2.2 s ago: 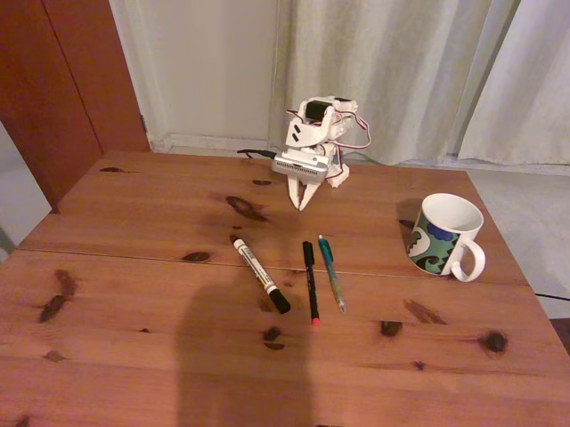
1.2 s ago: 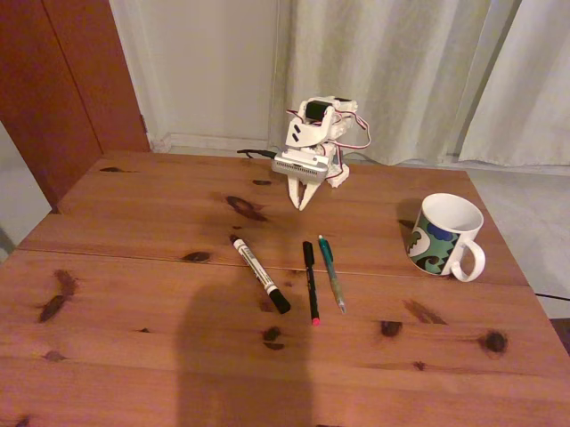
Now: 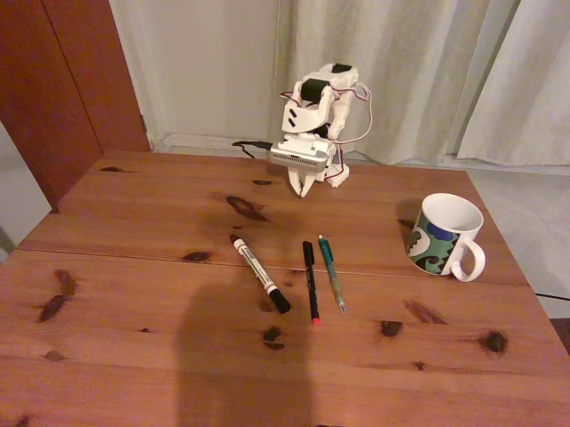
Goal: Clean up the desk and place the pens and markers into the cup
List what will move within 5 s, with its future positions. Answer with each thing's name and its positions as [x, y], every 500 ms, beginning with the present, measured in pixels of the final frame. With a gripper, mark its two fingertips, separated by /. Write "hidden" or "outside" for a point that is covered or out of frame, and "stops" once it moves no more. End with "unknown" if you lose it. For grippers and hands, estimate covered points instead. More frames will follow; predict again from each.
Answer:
gripper: [299, 198]/[299, 198] [281, 214]/[281, 214] [244, 223]/[244, 223] [240, 234]/[240, 234] [257, 244]/[256, 244] [245, 263]/[245, 263] [251, 268]/[237, 267] [264, 272]/[249, 271] [270, 270]/[255, 271] [269, 271]/[254, 271] [262, 278]/[252, 278]

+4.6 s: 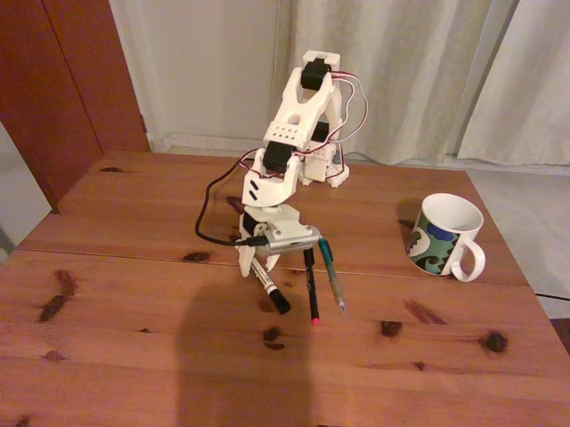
white marker with black cap: [262, 276] [261, 278] [265, 261] [278, 210] [311, 172] [382, 170] [439, 160] [458, 150] [470, 138] [473, 147] [472, 161]
gripper: [267, 274]/[252, 275] [262, 277]/[257, 277] [258, 272]/[253, 272] [274, 220]/[268, 218] [316, 185]/[310, 185] [383, 179]/[377, 180] [446, 170]/[441, 172] [465, 156]/[461, 158] [480, 141]/[475, 143] [487, 148]/[483, 151] [476, 171]/[471, 173]

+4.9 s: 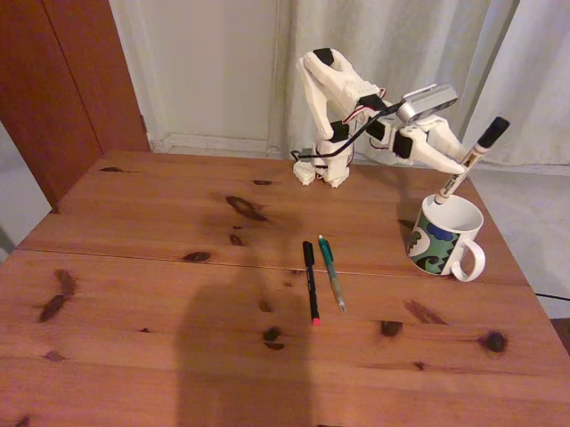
white marker with black cap: [473, 159] [468, 166] [463, 173] [460, 175] [460, 175] [459, 176] [457, 177] [457, 177] [454, 181] [436, 220] [451, 225]
gripper: [480, 164]/[475, 167] [473, 174]/[469, 176] [468, 181]/[463, 184] [468, 181]/[462, 184] [468, 181]/[462, 184] [467, 181]/[462, 184] [464, 184]/[460, 185] [464, 184]/[460, 185] [464, 183]/[459, 185] [459, 190]/[449, 195] [460, 184]/[442, 193]

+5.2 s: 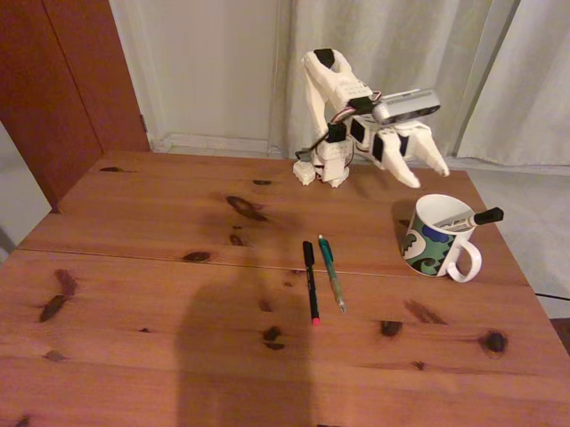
gripper: [450, 177]/[430, 185] [408, 187]/[408, 187] [367, 223]/[367, 223] [339, 251]/[339, 251] [338, 256]/[338, 256] [323, 253]/[323, 253] [322, 232]/[322, 232] [321, 251]/[321, 251] [335, 253]/[328, 253] [334, 260]/[326, 260] [333, 261]/[325, 261]

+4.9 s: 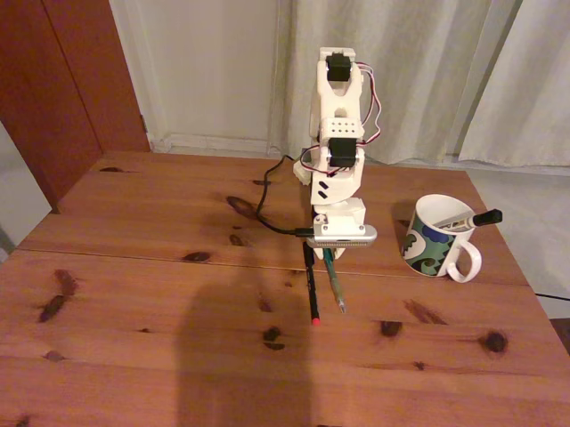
teal pen: [332, 273] [348, 236] [364, 198] [379, 161] [414, 160] [434, 158] [451, 156] [464, 160] [454, 184] [439, 201] [445, 212]
gripper: [333, 261]/[325, 261] [333, 262]/[329, 261] [339, 234]/[334, 234] [391, 184]/[385, 186] [424, 175]/[418, 178] [446, 169]/[441, 172] [457, 165]/[452, 168] [467, 173]/[463, 176] [460, 191]/[455, 194] [442, 208]/[437, 210] [439, 210]/[430, 214]

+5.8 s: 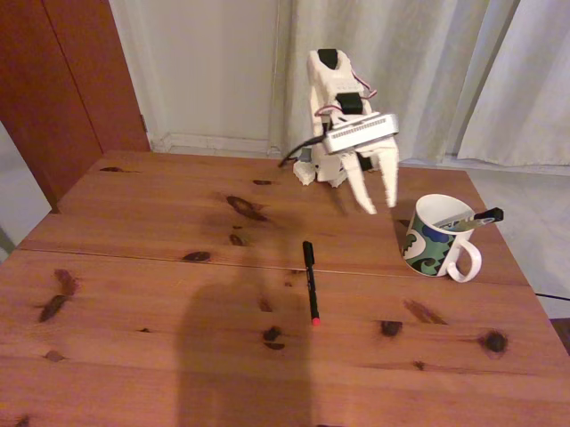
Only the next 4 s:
black pen with red end: [312, 282] [312, 282] [312, 282] [312, 282] [312, 282] [312, 282] [312, 282] [314, 281] [312, 231]
gripper: [393, 209]/[382, 213] [334, 220]/[325, 219] [303, 232]/[295, 231] [302, 258]/[293, 256] [317, 260]/[309, 259] [317, 265]/[308, 263] [316, 270]/[308, 269] [315, 270]/[313, 269] [323, 234]/[320, 233]

